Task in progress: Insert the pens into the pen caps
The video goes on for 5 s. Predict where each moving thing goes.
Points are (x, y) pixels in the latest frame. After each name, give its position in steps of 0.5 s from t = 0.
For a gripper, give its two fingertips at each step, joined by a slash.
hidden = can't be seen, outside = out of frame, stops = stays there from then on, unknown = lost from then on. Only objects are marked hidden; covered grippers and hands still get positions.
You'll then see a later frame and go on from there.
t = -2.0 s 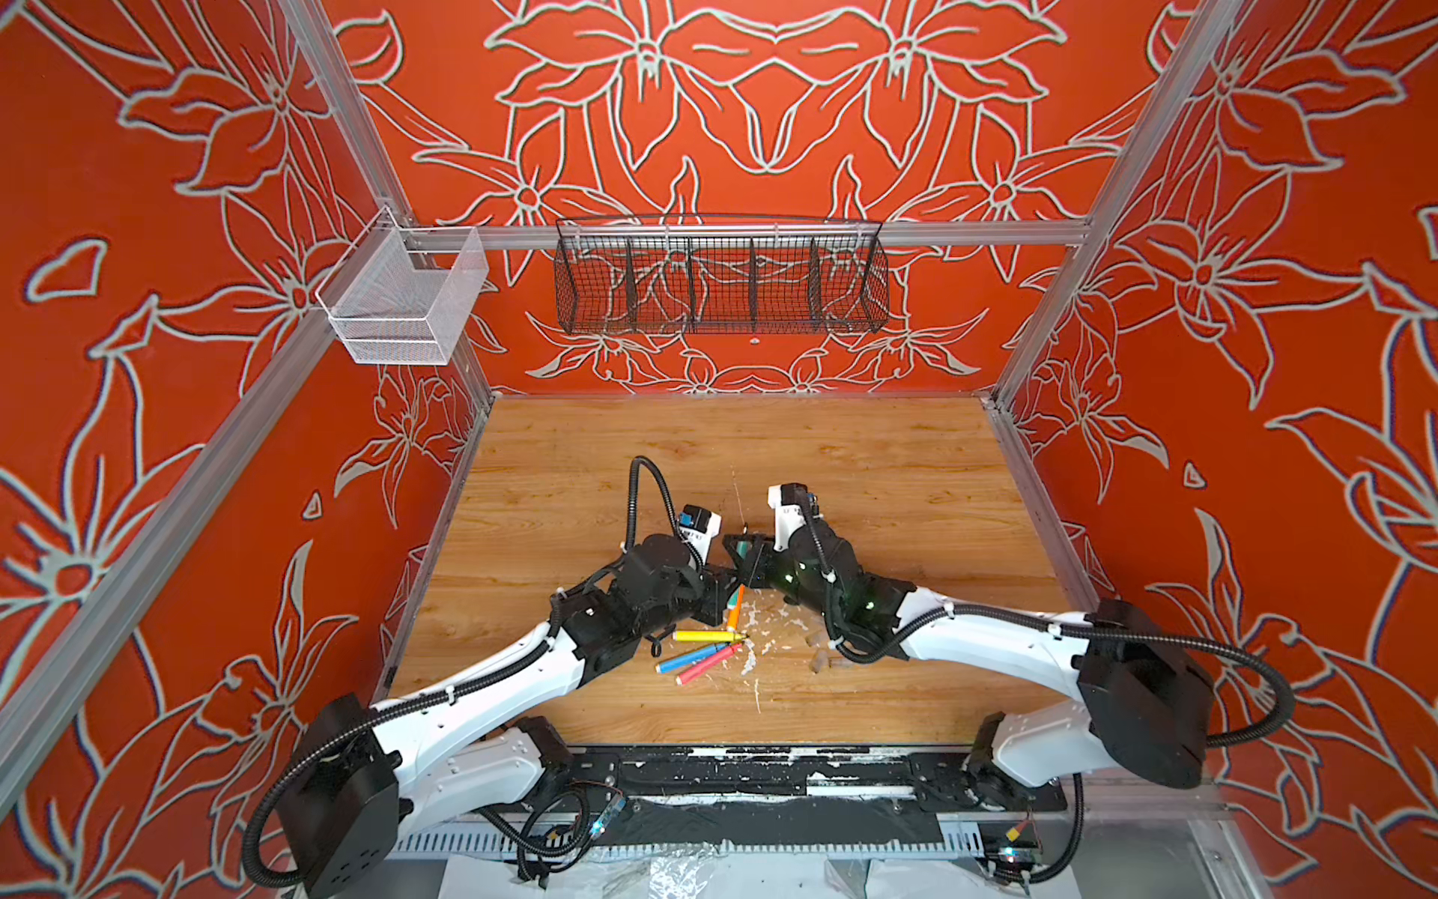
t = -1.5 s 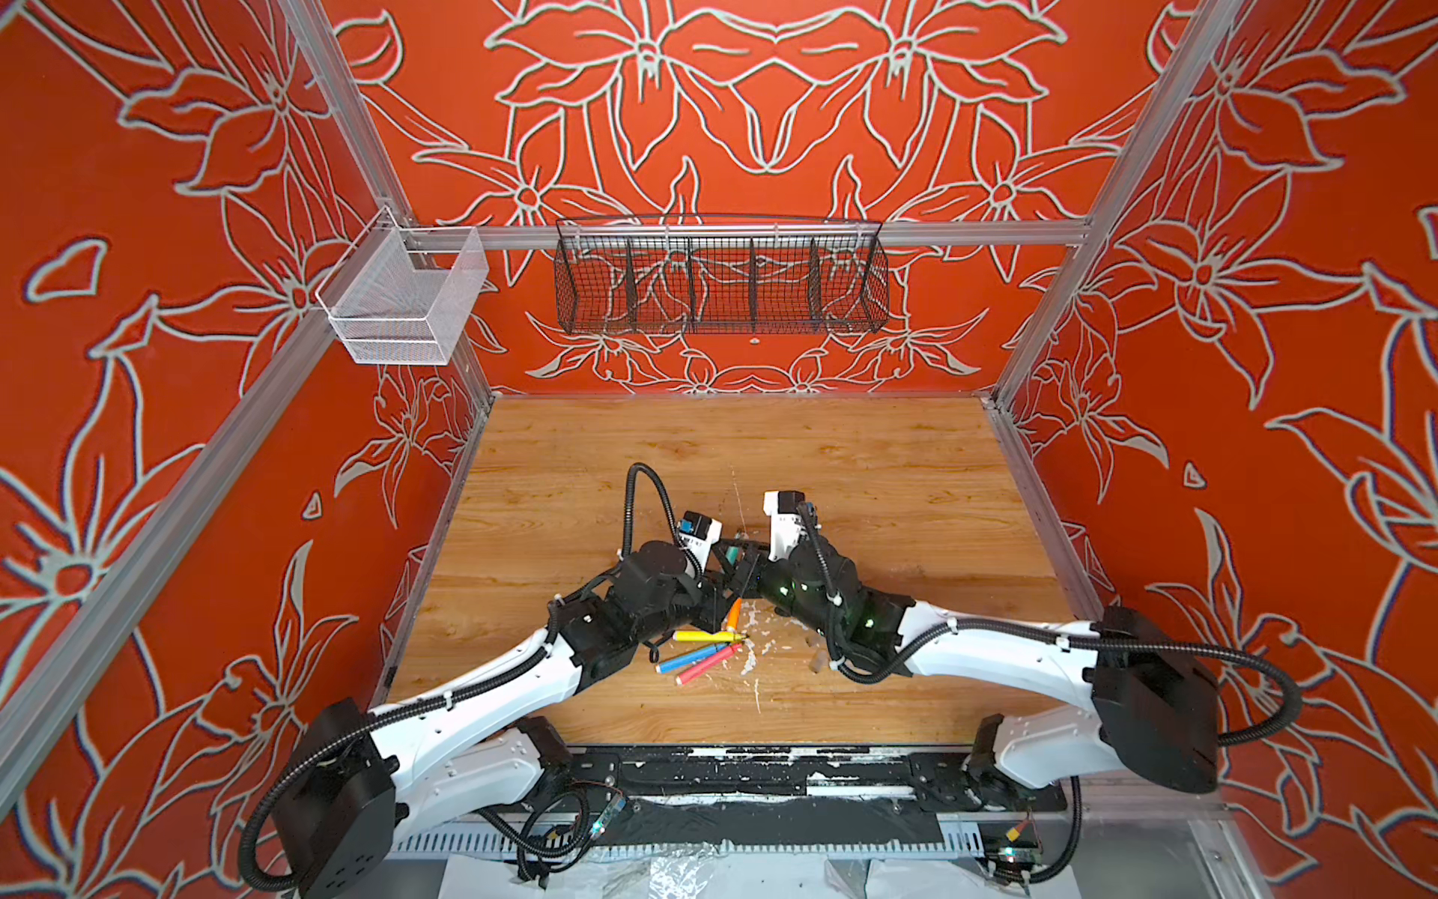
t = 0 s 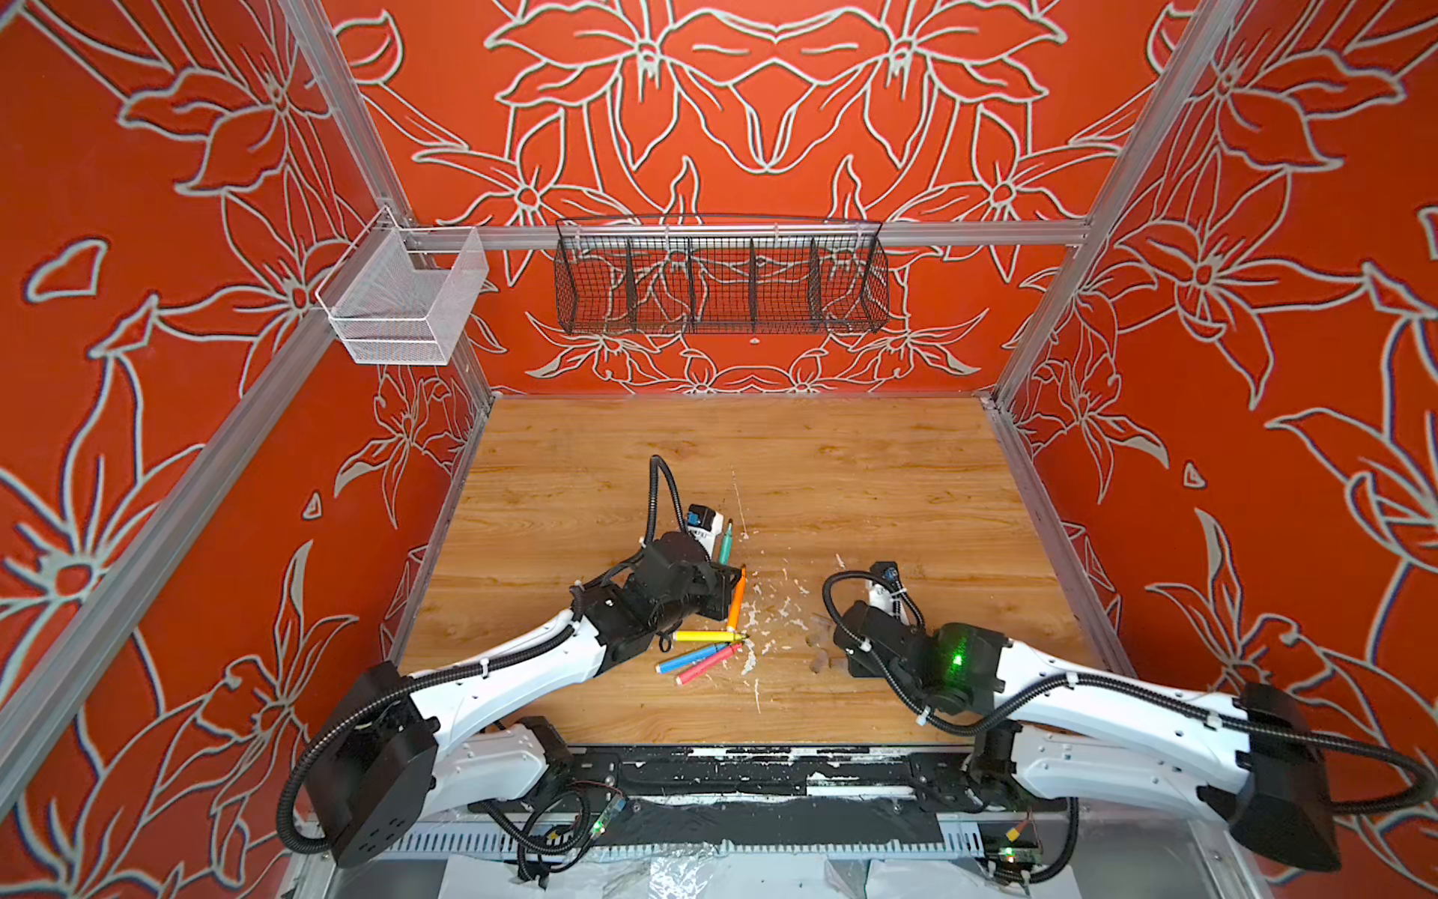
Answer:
right gripper: (843, 620)/(849, 638) (825, 643)/(834, 659) (820, 643)/(831, 659) (829, 605)/(840, 625) (827, 599)/(838, 621) (824, 593)/(836, 617) (821, 589)/(832, 612) (816, 587)/(823, 603) (820, 584)/(827, 596) (820, 561)/(826, 572) (789, 529)/(795, 538)

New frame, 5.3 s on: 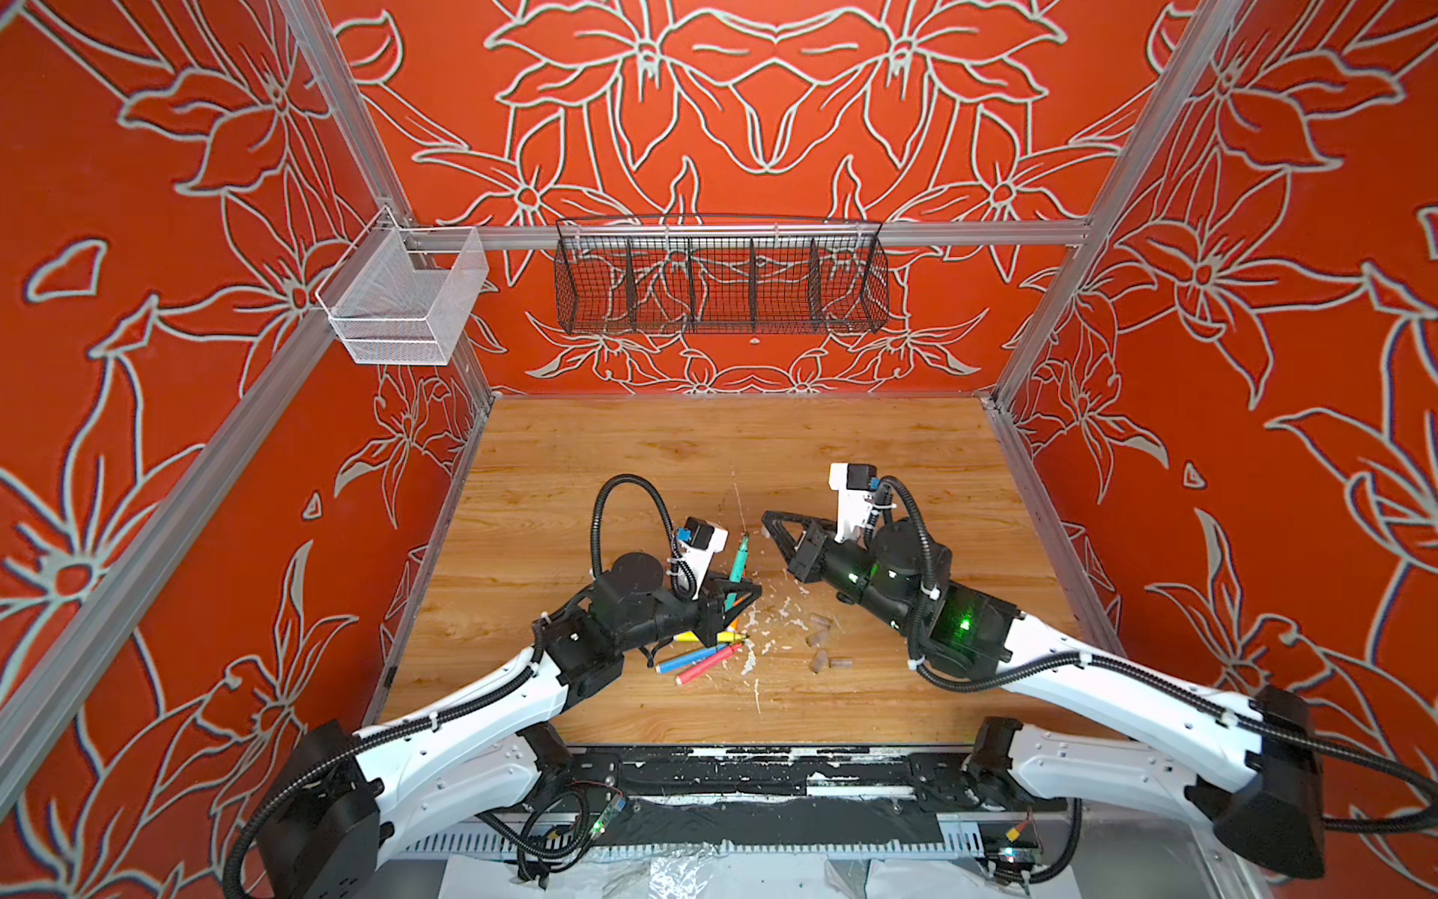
clear pen cap: (764, 524) (752, 522) (750, 526) (748, 542) (748, 558) (742, 553) (734, 539) (731, 539) stops
right gripper: (764, 515)/(771, 521) (752, 510)/(757, 519) (748, 515)/(752, 524) (746, 533)/(750, 542) (747, 547)/(750, 556) (756, 553)/(751, 563) (777, 547)/(749, 559) (755, 515)/(726, 521) (734, 514)/(719, 520) (727, 511)/(719, 518) (727, 505)/(718, 512)

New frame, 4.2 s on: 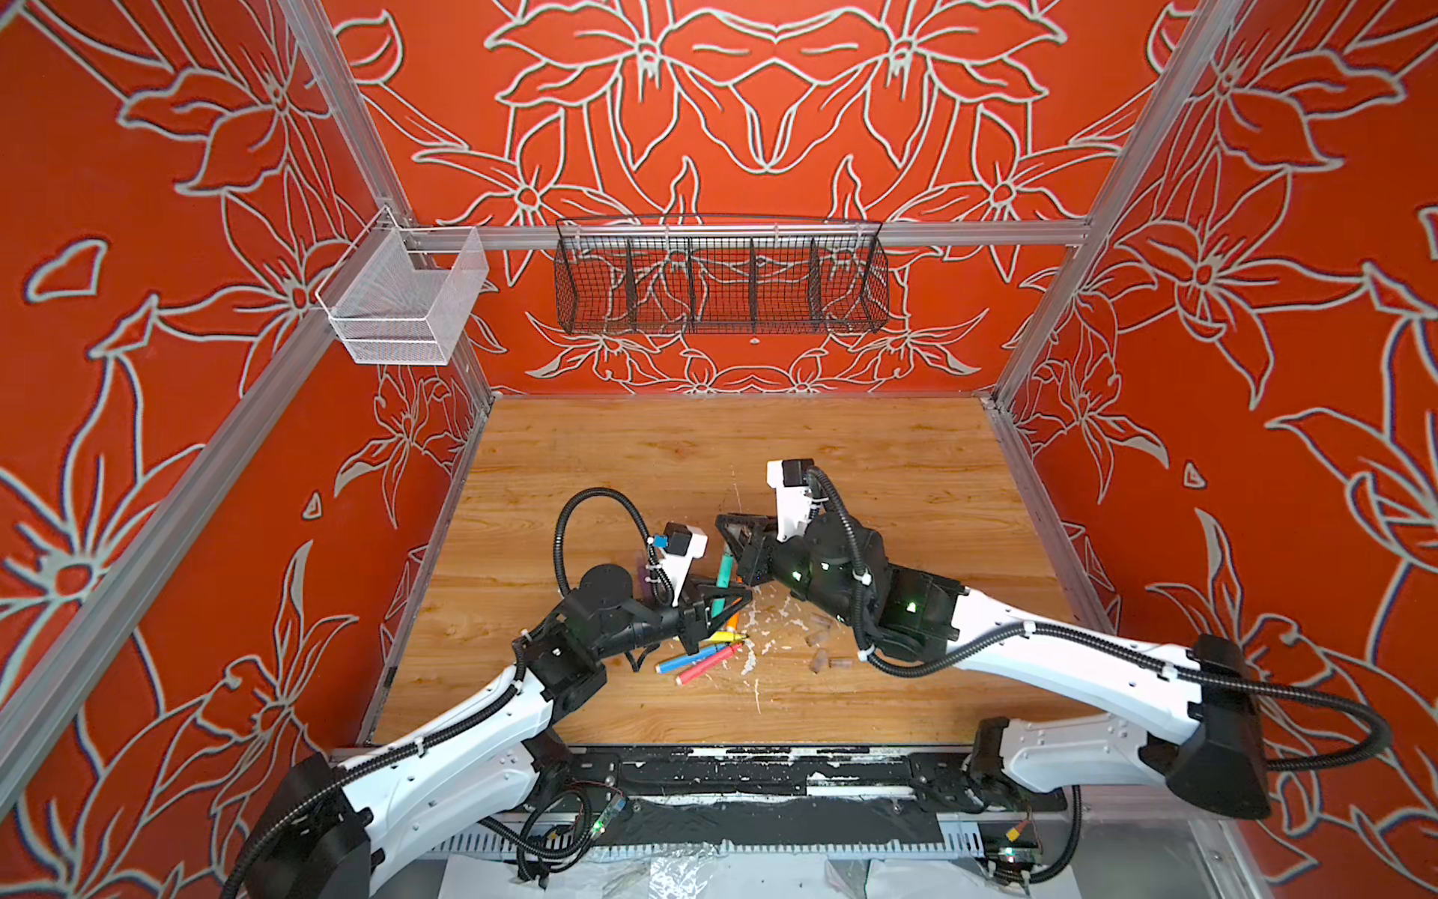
green pen: (723, 578) (719, 572) (715, 566) (693, 528) hidden hidden hidden hidden hidden (636, 593) (636, 593)
clear pen cap: (730, 539) (728, 533) (725, 527) (699, 487) hidden hidden hidden hidden hidden (629, 566) (629, 566)
left gripper: (739, 589)/(753, 596) (736, 582)/(749, 590) (733, 576)/(745, 584) (709, 536)/(723, 544) (641, 568)/(655, 573) (632, 594)/(648, 599) (631, 600)/(654, 605) (641, 585)/(661, 591) (696, 589)/(719, 596) (721, 604)/(747, 609) (727, 609)/(753, 613)
right gripper: (728, 515)/(719, 521) (727, 508)/(718, 515) (726, 502)/(717, 509) (720, 526)/(702, 538) (853, 555)/(811, 570) (899, 570)/(874, 565) (908, 569)/(892, 560) (921, 565)/(905, 556) stops

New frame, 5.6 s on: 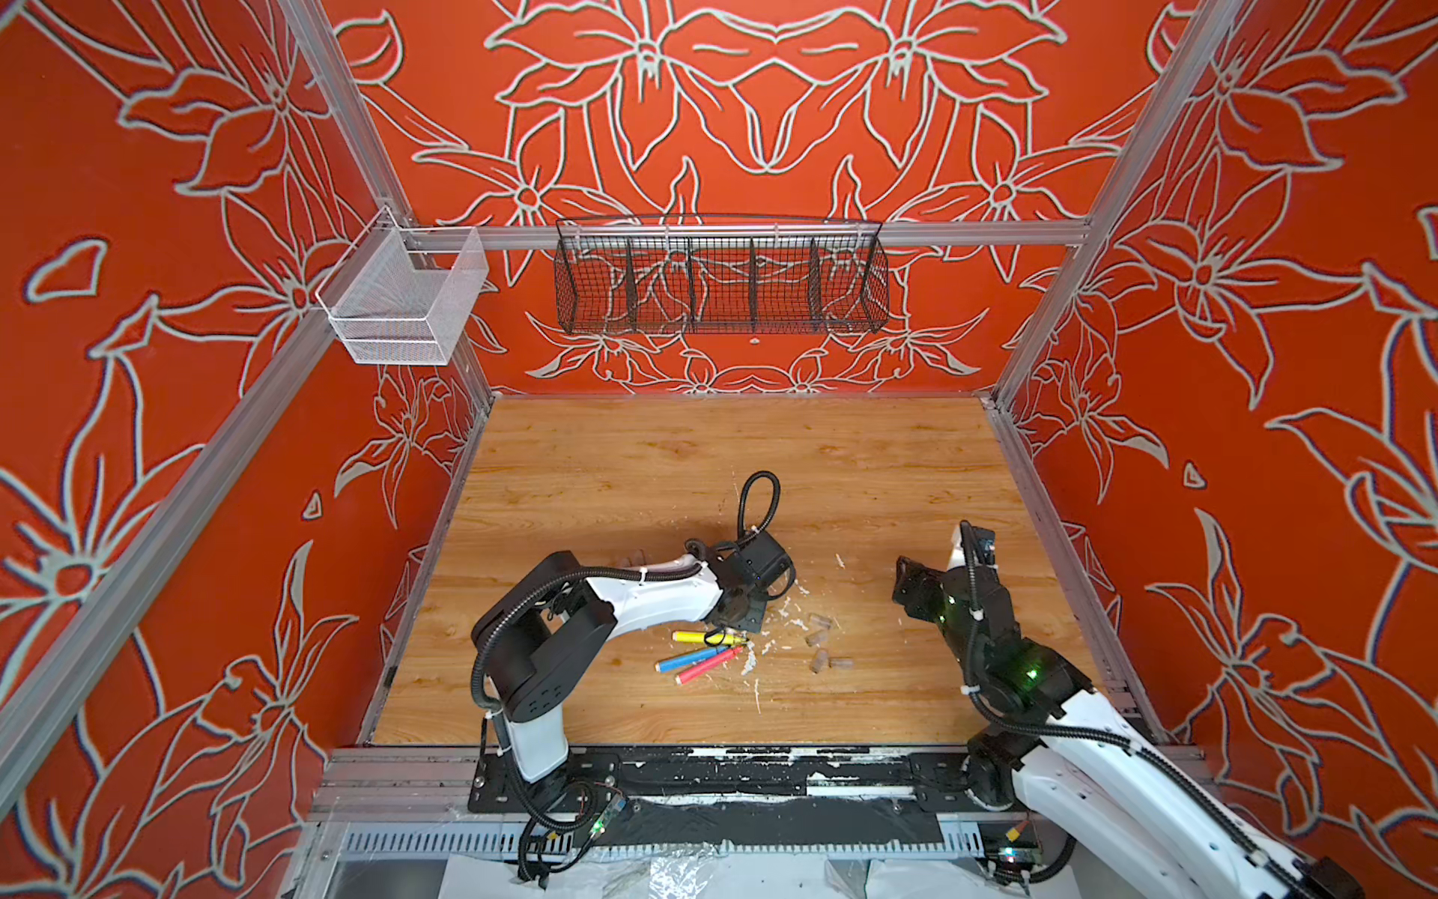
orange pen: hidden (768, 542) (792, 567) (813, 592) (809, 598) (803, 603) (799, 603) (744, 565) (726, 551) stops
left gripper: (733, 609)/(744, 614) (753, 566)/(766, 570) (778, 583)/(791, 590) (797, 608)/(808, 617) (795, 616)/(807, 625) (790, 621)/(801, 630) (783, 621)/(795, 630) (737, 577)/(755, 584) (722, 562)/(740, 569) stops
right gripper: (917, 566)/(899, 560) (864, 570)/(843, 567) (839, 580)/(820, 584) (824, 589)/(807, 598) (820, 593)/(802, 605) (813, 599)/(795, 612) (807, 600)/(790, 614) (852, 595)/(830, 596) (851, 628)/(836, 632) (846, 644)/(835, 653) (843, 649)/(831, 660)

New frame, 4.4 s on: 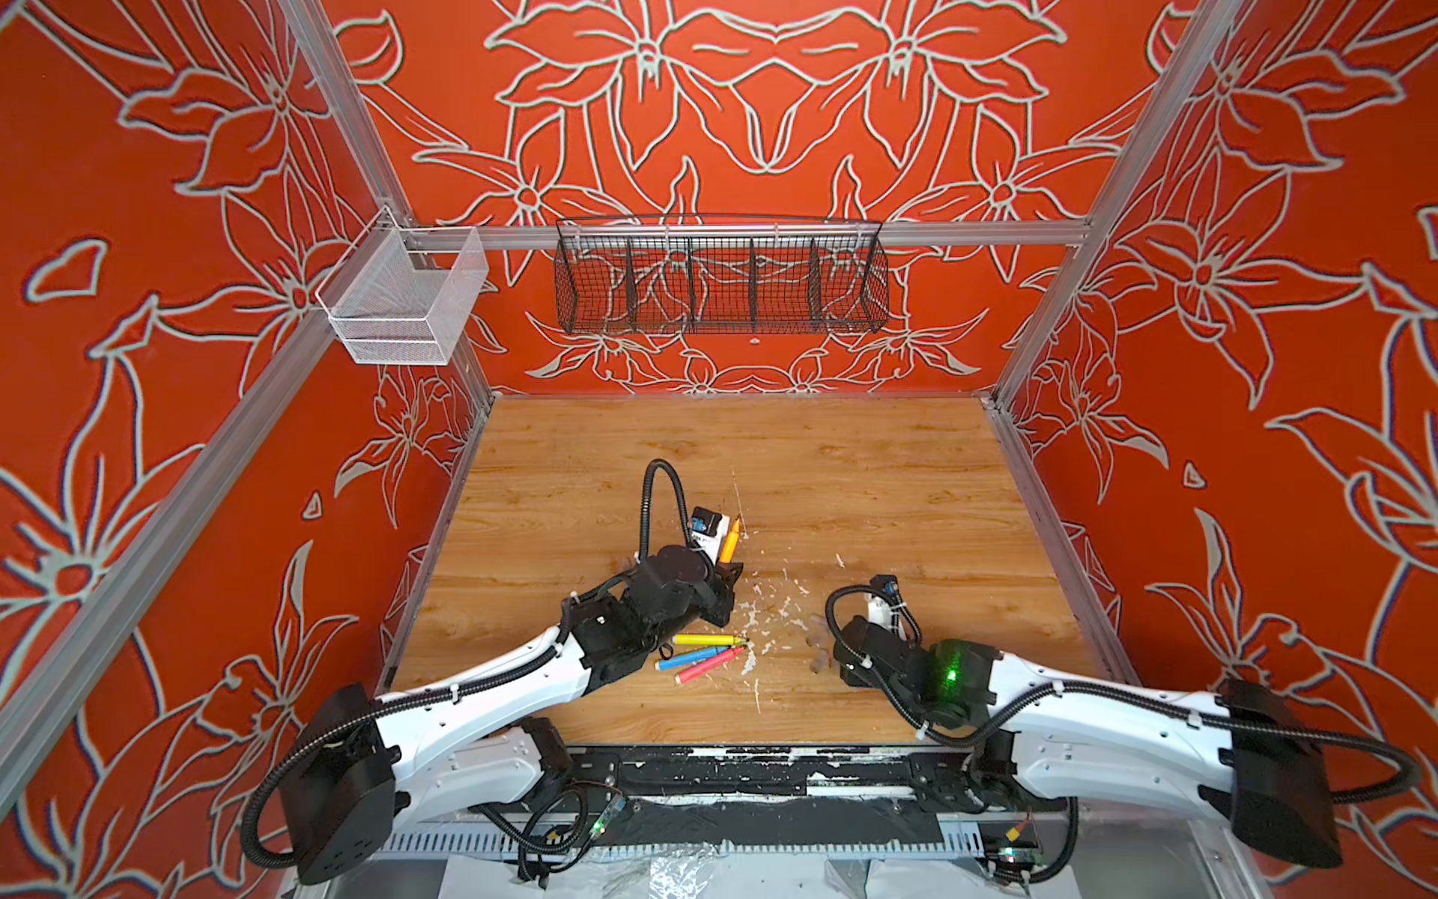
orange pen: (728, 551) (729, 551) (730, 551) (730, 551) (730, 551) (733, 555) (742, 565) (749, 574) stops
clear pen cap: hidden hidden hidden hidden hidden hidden hidden (833, 556) (786, 531) (775, 528) (768, 542)
left gripper: (723, 562)/(741, 569) (724, 562)/(742, 569) (725, 562)/(743, 569) (726, 562)/(744, 569) (726, 562)/(744, 569) (731, 566)/(749, 573) (744, 576)/(761, 583) (756, 585)/(772, 592) stops
right gripper: (847, 643)/(836, 652) (844, 648)/(832, 659) (840, 653)/(827, 666) (839, 656)/(825, 670) (840, 656)/(827, 670) (843, 639)/(834, 648) (849, 591)/(840, 599) (840, 544)/(831, 551) (793, 518)/(786, 525) (782, 515)/(773, 521) (775, 529)/(766, 535)

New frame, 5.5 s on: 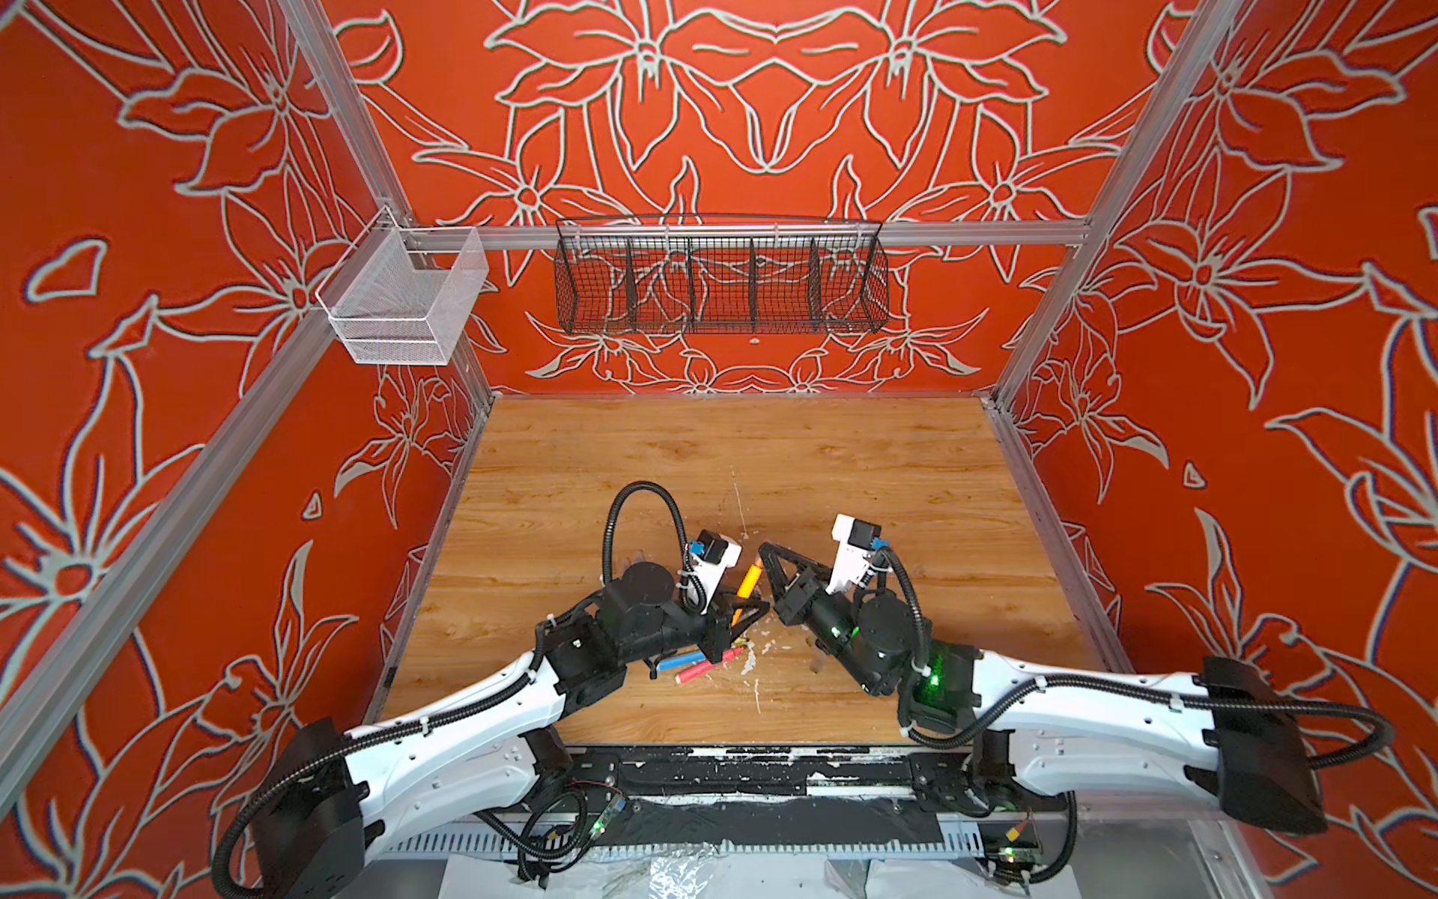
orange pen: (746, 589) (736, 579) (733, 575) (733, 575) (734, 565) (736, 555) (726, 537) (705, 515) hidden hidden hidden
clear pen cap: (762, 555) (751, 544) (746, 539) (744, 539) (747, 529) (751, 519) (737, 503) (705, 485) hidden hidden hidden
left gripper: (755, 600)/(768, 607) (747, 590)/(762, 597) (744, 587)/(759, 593) (744, 587)/(759, 593) (745, 576)/(760, 583) (747, 564)/(761, 573) (732, 549)/(746, 557) (700, 541)/(714, 545) (695, 574)/(709, 579) (689, 578)/(706, 583) (683, 581)/(703, 587)
right gripper: (768, 544)/(759, 548) (783, 560)/(761, 566) (816, 521)/(782, 526) (757, 517)/(731, 522) (755, 505)/(735, 510) (758, 491)/(743, 497) (801, 509)/(783, 516) (900, 565)/(864, 570) (958, 575)/(915, 577) (949, 574)/(915, 575) (940, 572)/(916, 573)

